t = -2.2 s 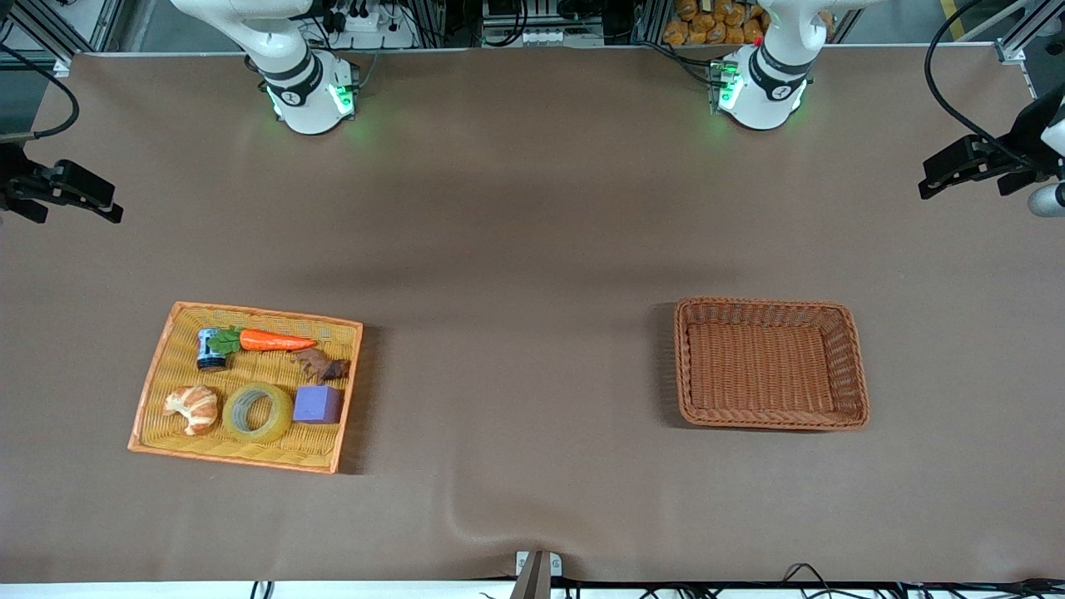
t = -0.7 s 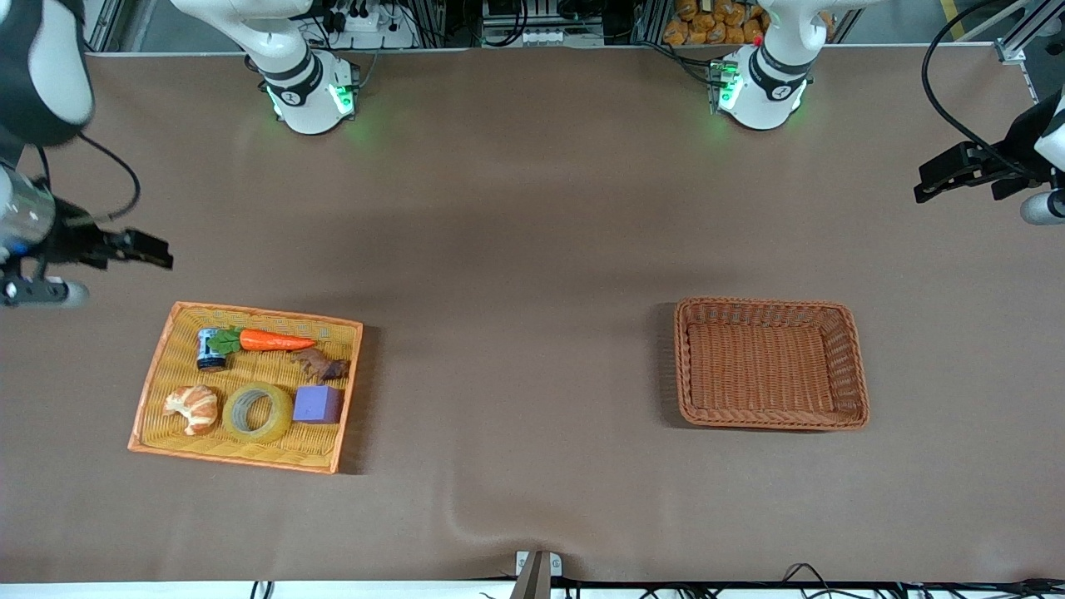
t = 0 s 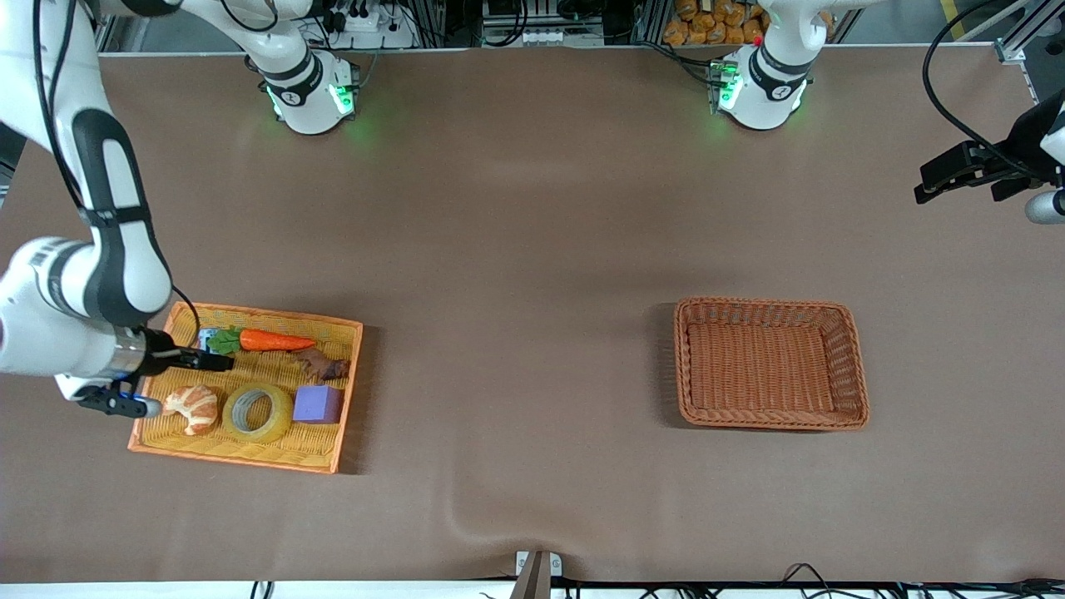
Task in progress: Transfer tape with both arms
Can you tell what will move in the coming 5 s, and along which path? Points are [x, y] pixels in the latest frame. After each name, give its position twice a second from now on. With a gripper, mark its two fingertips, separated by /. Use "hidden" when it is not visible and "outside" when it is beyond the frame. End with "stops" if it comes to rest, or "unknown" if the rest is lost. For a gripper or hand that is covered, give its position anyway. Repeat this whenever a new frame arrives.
yellow tape roll: [258, 413] [258, 413] [258, 413] [258, 413] [244, 396] [227, 372] [290, 360] [407, 336] [460, 334] [512, 333] [555, 334]
robot's left gripper: [920, 198]/[990, 195] [920, 199]/[990, 196] [919, 200]/[989, 197] [919, 200]/[989, 197] [919, 200]/[989, 197] [916, 209]/[985, 206] [912, 211]/[982, 208] [912, 212]/[981, 210] [913, 213]/[983, 211] [893, 239]/[960, 238] [799, 281]/[863, 288]
robot's right gripper: [187, 355]/[228, 363] [212, 379]/[250, 390] [228, 400]/[266, 409] [229, 404]/[252, 408] [227, 397]/[237, 398] [197, 370]/[208, 370] [256, 354]/[267, 356] [378, 335]/[389, 335] [472, 328]/[484, 327] [503, 327]/[514, 327] [528, 326]/[541, 328]

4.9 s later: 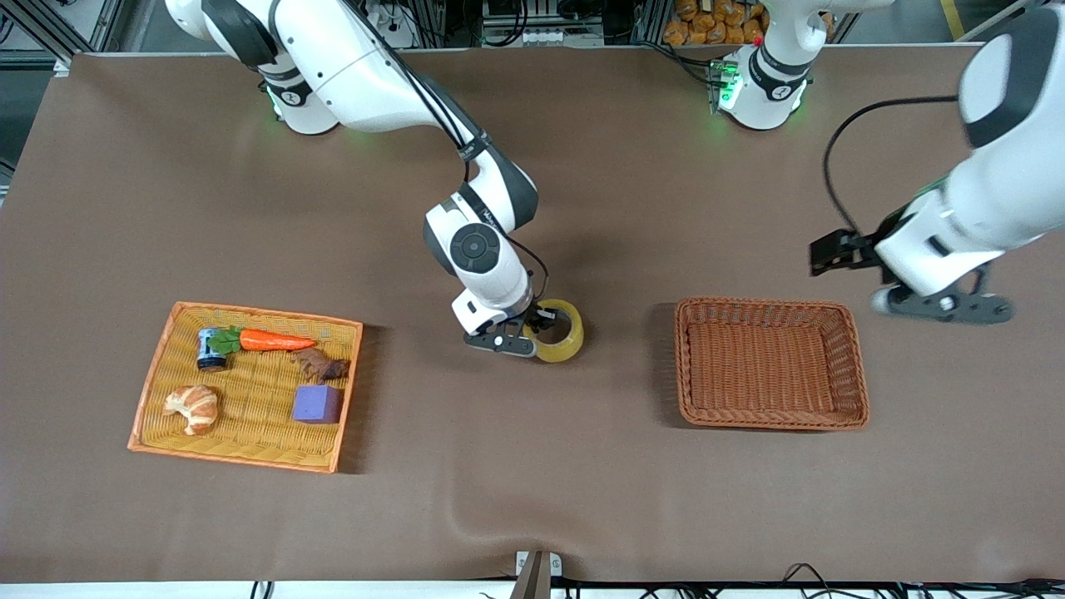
yellow tape roll: [554, 331] [556, 338] [556, 338] [556, 338] [556, 338] [556, 338] [557, 344] [636, 379] [732, 394] [779, 371] [794, 363]
robot's left gripper: [815, 271]/[880, 277] [732, 302]/[792, 302] [644, 320]/[700, 319] [582, 353]/[632, 354] [556, 340]/[601, 345] [563, 349]/[601, 353] [570, 351]/[591, 354] [626, 384]/[637, 385] [763, 392]/[775, 391] [800, 366]/[810, 364] [826, 375]/[854, 371]
robot's right gripper: [525, 327]/[535, 328] [505, 339]/[543, 347] [360, 346]/[411, 351] [206, 324]/[260, 315] [99, 261]/[166, 252] [65, 230]/[133, 228] [68, 218]/[135, 217] stops

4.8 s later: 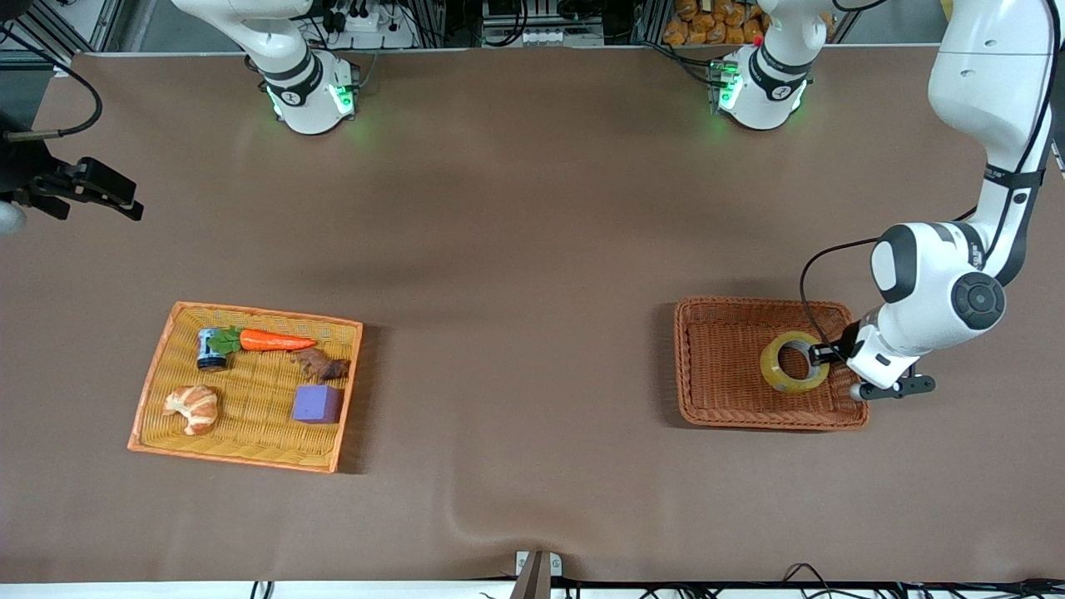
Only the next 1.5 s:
robot's left gripper: [814, 362]/[831, 360] [883, 369]/[940, 366] [933, 285]/[1002, 281] [919, 217]/[992, 215]

